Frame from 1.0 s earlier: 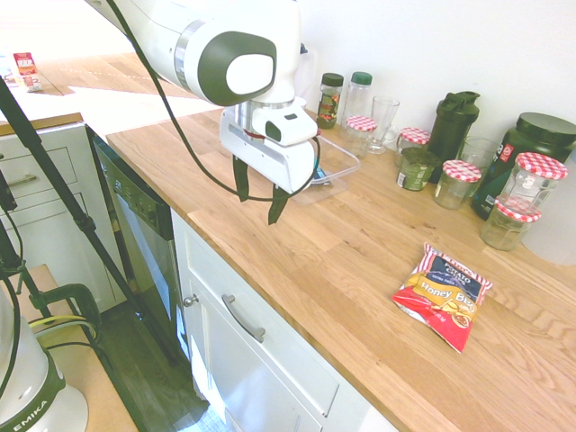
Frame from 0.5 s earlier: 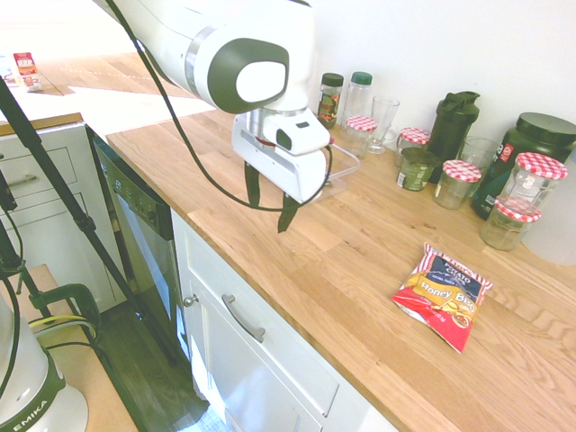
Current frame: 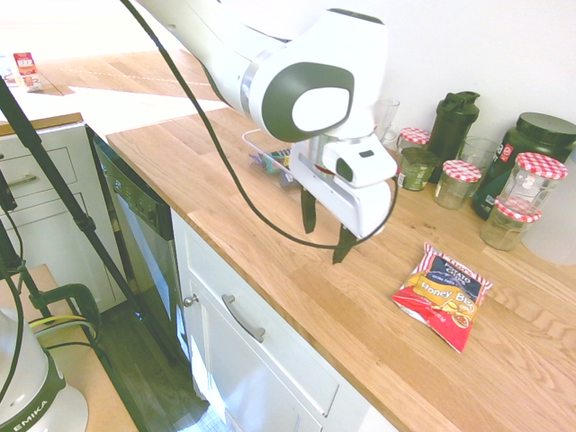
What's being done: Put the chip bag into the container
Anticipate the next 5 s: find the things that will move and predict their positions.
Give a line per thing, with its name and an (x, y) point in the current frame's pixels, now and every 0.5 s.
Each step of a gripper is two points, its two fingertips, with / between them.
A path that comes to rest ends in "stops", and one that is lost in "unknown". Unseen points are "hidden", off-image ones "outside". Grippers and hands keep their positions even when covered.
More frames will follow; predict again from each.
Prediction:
red and blue chip bag: (442, 295) (442, 295) (442, 295) (444, 294) (448, 291) (446, 281) (425, 244) (371, 162) (326, 116) (306, 130) (303, 145)
gripper: (341, 262)/(315, 233) (402, 287)/(371, 254) (415, 312)/(385, 280) (422, 316)/(391, 284) (424, 308)/(402, 288) (418, 298)/(407, 289) (410, 251)/(410, 251) (366, 151)/(366, 151) (304, 92)/(304, 92) (285, 119)/(285, 119) (299, 141)/(299, 141)

